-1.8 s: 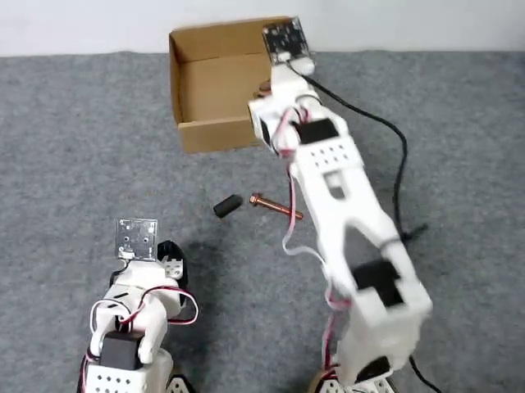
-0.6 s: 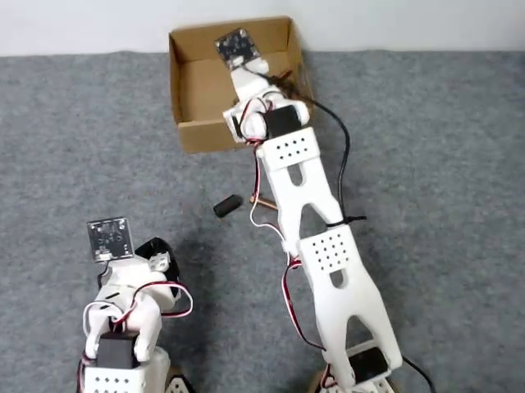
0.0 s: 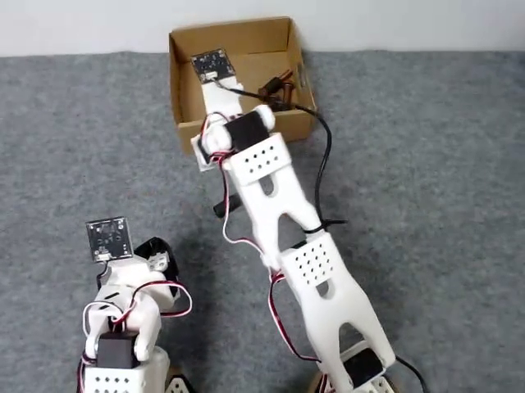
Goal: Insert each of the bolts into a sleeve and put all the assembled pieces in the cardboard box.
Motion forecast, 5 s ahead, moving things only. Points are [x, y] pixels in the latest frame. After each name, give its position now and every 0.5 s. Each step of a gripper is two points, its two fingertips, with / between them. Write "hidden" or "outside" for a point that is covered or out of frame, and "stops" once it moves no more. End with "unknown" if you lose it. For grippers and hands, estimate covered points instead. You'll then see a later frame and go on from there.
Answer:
black sleeve: [228, 205] [228, 205] [228, 205] [228, 205] [228, 205] hidden hidden hidden [376, 244] [386, 256] [388, 257]
left gripper: [153, 240]/[159, 241] [148, 238]/[154, 239] [146, 237]/[152, 238] [146, 237]/[152, 238] [146, 238]/[152, 238] [147, 238]/[152, 239] [153, 236]/[160, 237] [167, 229]/[178, 230] [189, 218]/[204, 220] [234, 195]/[256, 197] [253, 196]/[279, 190]
right gripper: [211, 165]/[237, 151] [208, 192]/[235, 175] [209, 206]/[237, 189] [218, 212]/[237, 195] [226, 209]/[235, 192] [226, 187]/[237, 174] [250, 187]/[264, 180] [310, 219]/[326, 221] [361, 247]/[379, 256] [374, 257]/[392, 267] [376, 258]/[394, 267]

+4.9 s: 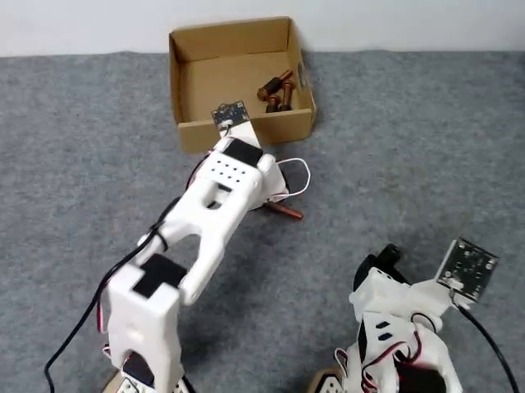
black sleeve: [388, 257] [388, 257] [388, 257] [368, 256] [339, 262] [305, 270] [259, 264] [258, 264] [257, 262] [258, 265] [269, 258]
copper bolt: [276, 206] [267, 211] [258, 216] [271, 206] [267, 219] [237, 220] [222, 215] [237, 233] [239, 236] [254, 260] [268, 256]
left gripper: [253, 195]/[281, 189] [250, 199]/[270, 195] [247, 203]/[260, 200] [264, 190]/[274, 189] [260, 198]/[272, 199] [225, 201]/[239, 204] [203, 202]/[221, 202] [219, 217]/[235, 217] [220, 221]/[237, 221] [232, 244]/[260, 258] [199, 238]/[238, 256]
right gripper: [376, 258]/[394, 267] [376, 258]/[394, 267] [376, 258]/[394, 267] [356, 260]/[375, 266] [328, 270]/[348, 269] [296, 281]/[315, 272] [253, 273]/[268, 261] [249, 271]/[267, 257] [249, 269]/[266, 255] [250, 271]/[266, 255] [260, 264]/[278, 249]

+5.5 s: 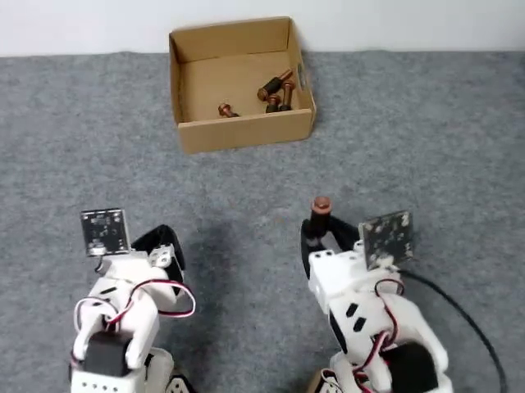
black sleeve: [319, 222] [305, 140] [267, 81] [251, 94] hidden hidden hidden [258, 107] stops
copper bolt: [319, 219] [305, 139] [267, 81] [251, 95] hidden hidden [258, 105] stops
left gripper: [162, 227]/[169, 229] [170, 241]/[176, 242] [155, 238]/[161, 239] [153, 237]/[158, 239] [151, 237]/[157, 239] [151, 237]/[157, 239] [151, 240]/[157, 242] [150, 254]/[157, 255] [148, 254]/[155, 255] stops
right gripper: [308, 223]/[330, 220] [292, 147]/[316, 143] [255, 89]/[276, 83] [243, 101]/[259, 94] [239, 112]/[263, 100] [241, 114]/[267, 101] [267, 138]/[294, 129] [328, 176]/[357, 170] [335, 210]/[358, 207] [342, 245]/[358, 245] [344, 265]/[356, 265]

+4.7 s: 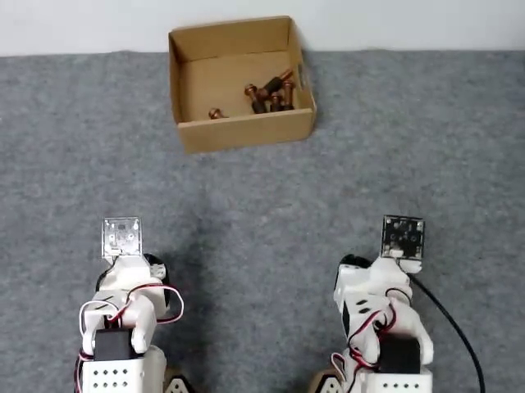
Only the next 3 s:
right gripper: [345, 259]/[358, 260] [343, 268]/[355, 269] [342, 278]/[351, 278] [340, 285]/[349, 285] stops

